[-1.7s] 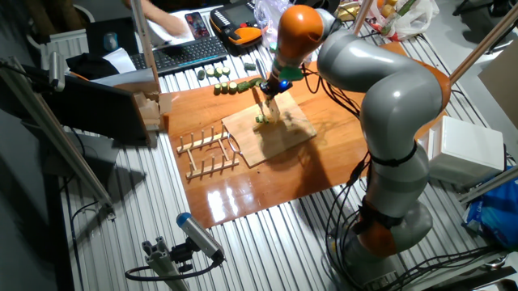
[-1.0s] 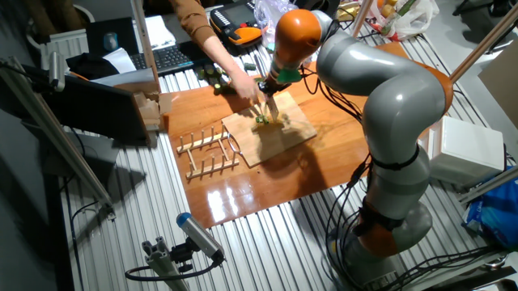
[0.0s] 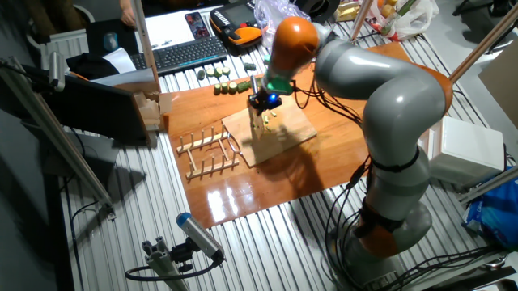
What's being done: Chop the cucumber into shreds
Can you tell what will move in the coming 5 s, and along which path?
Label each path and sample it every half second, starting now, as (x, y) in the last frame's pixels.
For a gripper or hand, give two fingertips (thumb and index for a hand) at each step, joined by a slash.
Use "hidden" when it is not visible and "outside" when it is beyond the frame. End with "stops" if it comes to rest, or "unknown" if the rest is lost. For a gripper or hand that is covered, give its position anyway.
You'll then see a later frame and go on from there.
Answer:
kitchen knife with steel handle: (258, 110) (259, 115) (259, 116) (258, 115) (250, 112) (238, 113) (225, 121) (212, 124) (219, 123) (221, 127) (222, 130)
human hand: (134, 22)/(132, 27) (136, 23)/(133, 28) (136, 23)/(135, 29) (138, 23)/(136, 29) (145, 22)/(138, 30) stops
gripper: (257, 113)/(258, 113) (259, 117)/(260, 117) (260, 117)/(260, 117) (260, 117)/(260, 117) (252, 114)/(253, 114) (240, 115)/(241, 115) (227, 123)/(228, 123) (215, 128)/(215, 128) (218, 125)/(219, 125) (222, 128)/(222, 128) (223, 134)/(224, 134)

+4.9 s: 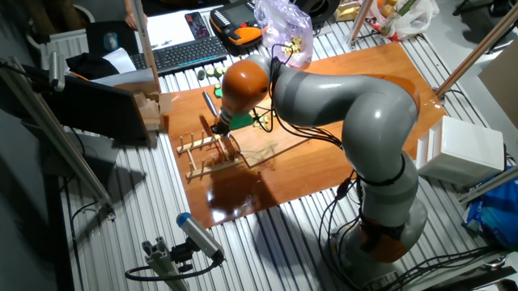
kitchen knife with steel handle: (222, 130) (222, 131) (222, 133) (223, 132) (226, 128) (230, 125) (235, 123) (239, 120) stops
wooden peg rack: (208, 152) (208, 152) (208, 152) (210, 152) (213, 148) (218, 146) (224, 144) (228, 142) stops
wooden cutting board: (269, 129) (269, 129) (269, 129) (270, 129) (273, 127) (278, 125) (283, 122) (287, 120) (289, 119) stops
chopped cucumber pieces: (262, 121) (262, 121) (262, 121) (262, 121) (265, 119) (269, 117) (274, 115) (278, 113) stops
gripper: (223, 133)/(223, 133) (223, 135)/(224, 135) (224, 136)/(224, 136) (225, 135)/(226, 135) (228, 131)/(228, 130) (233, 128)/(234, 127) (237, 125)/(238, 125) (244, 122)/(244, 122) stops

